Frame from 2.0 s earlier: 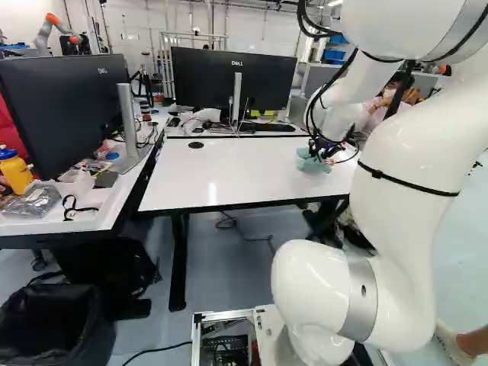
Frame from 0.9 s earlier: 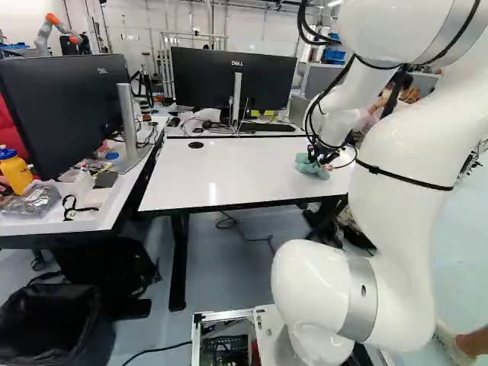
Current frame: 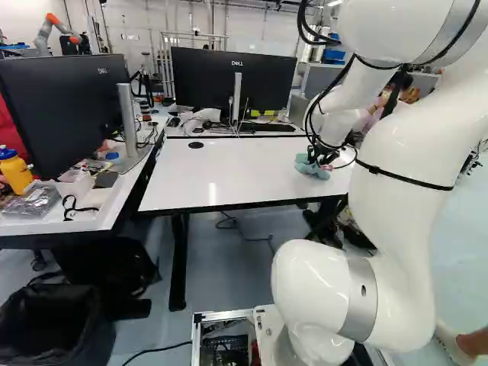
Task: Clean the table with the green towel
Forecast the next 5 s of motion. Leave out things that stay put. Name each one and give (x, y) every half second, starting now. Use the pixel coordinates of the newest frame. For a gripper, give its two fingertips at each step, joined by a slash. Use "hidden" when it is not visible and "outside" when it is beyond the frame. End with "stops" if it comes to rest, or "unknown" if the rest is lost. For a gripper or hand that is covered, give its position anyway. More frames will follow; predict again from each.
robot's right gripper: (311, 166)/(316, 168) (309, 166)/(314, 167) (308, 163)/(313, 164) (317, 166)/(322, 167) (315, 170)/(321, 171) (305, 167)/(310, 168) (302, 162)/(307, 163) (312, 164)/(317, 165) (315, 169)/(321, 170) (306, 167)/(311, 168) (302, 164)/(307, 165)

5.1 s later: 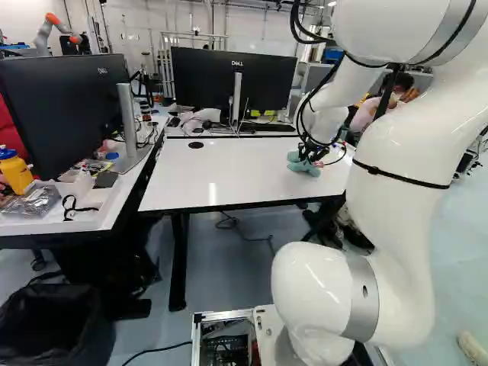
green towel: (303, 164) (303, 163) (303, 168) (300, 164) (296, 160) (284, 146) (272, 136) (264, 132) (262, 131) (260, 135) (261, 149)
robot's right gripper: (302, 163)/(307, 164) (303, 163)/(308, 164) (301, 168)/(307, 169) (301, 167)/(307, 168) (295, 160)/(301, 161) (284, 146)/(289, 147) (274, 138)/(279, 138) (266, 133)/(270, 134) (262, 130)/(266, 130) (260, 129)/(268, 130) (252, 128)/(277, 129)

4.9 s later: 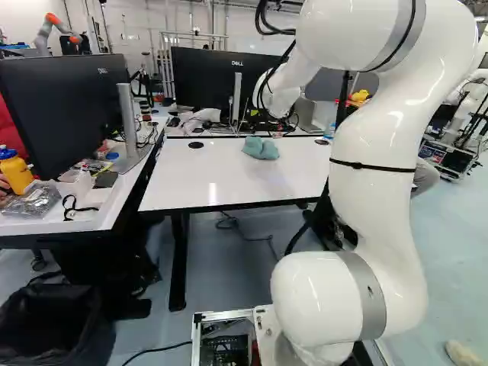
robot's right gripper: (253, 128)/(276, 129) (252, 128)/(277, 129) (252, 128)/(277, 130) (251, 131)/(277, 132) (250, 136)/(278, 137) (250, 144)/(279, 145) (250, 154)/(280, 154) (250, 162)/(282, 161) (250, 166)/(283, 166) (250, 167)/(283, 167) unknown

